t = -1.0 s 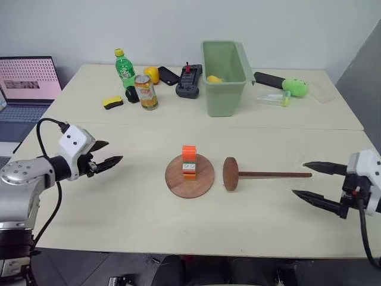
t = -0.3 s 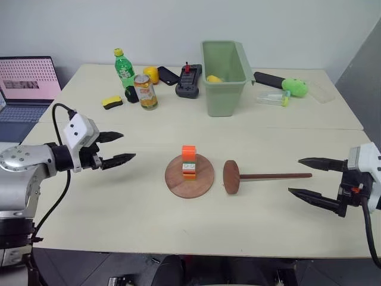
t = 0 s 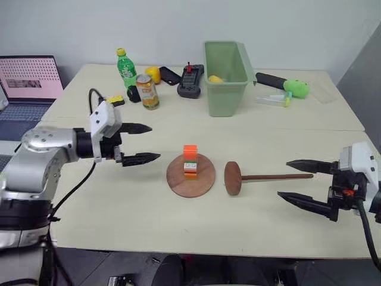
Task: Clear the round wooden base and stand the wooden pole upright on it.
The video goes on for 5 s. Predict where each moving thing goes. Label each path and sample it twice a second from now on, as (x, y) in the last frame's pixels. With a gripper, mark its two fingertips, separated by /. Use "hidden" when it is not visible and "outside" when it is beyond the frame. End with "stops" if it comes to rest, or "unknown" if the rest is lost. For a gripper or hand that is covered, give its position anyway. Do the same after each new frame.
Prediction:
colorful toy block stack: (189, 163) (189, 163) (191, 159) (155, 154) (109, 150) (73, 147) stops
left gripper: (152, 129)/(161, 155) (190, 134)/(194, 159) (197, 141)/(200, 154) (157, 140)/(161, 148) (107, 137)/(113, 141) (64, 133)/(76, 136) (71, 112)/(97, 123) (128, 113)/(143, 139) (185, 157)/(186, 187) (192, 164)/(194, 195) (195, 164)/(197, 194)
right gripper: (286, 163)/(277, 193) (274, 158)/(264, 187) (267, 157)/(258, 186) (248, 153)/(241, 183) (224, 148)/(220, 180) (203, 145)/(202, 178) (217, 136)/(213, 169) (246, 140)/(241, 171) (258, 164)/(261, 191) (261, 170)/(265, 187) (258, 170)/(260, 178)

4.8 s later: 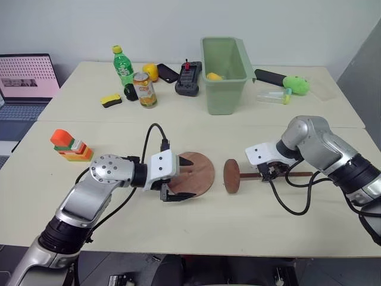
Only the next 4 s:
wooden pole with disc top: (255, 176) (248, 169) (206, 112) (180, 102) (179, 112) (179, 120) (178, 124) stops
left gripper: (194, 164)/(196, 194) (195, 163)/(198, 193) (159, 159)/(164, 187) (145, 156)/(149, 184) (146, 155)/(151, 183) stops
right gripper: (261, 173)/(263, 181) (254, 166)/(255, 174) (199, 130)/(197, 137) (173, 123)/(170, 129) (174, 129)/(171, 135) (175, 135)/(172, 141) (174, 138)/(171, 145) stops

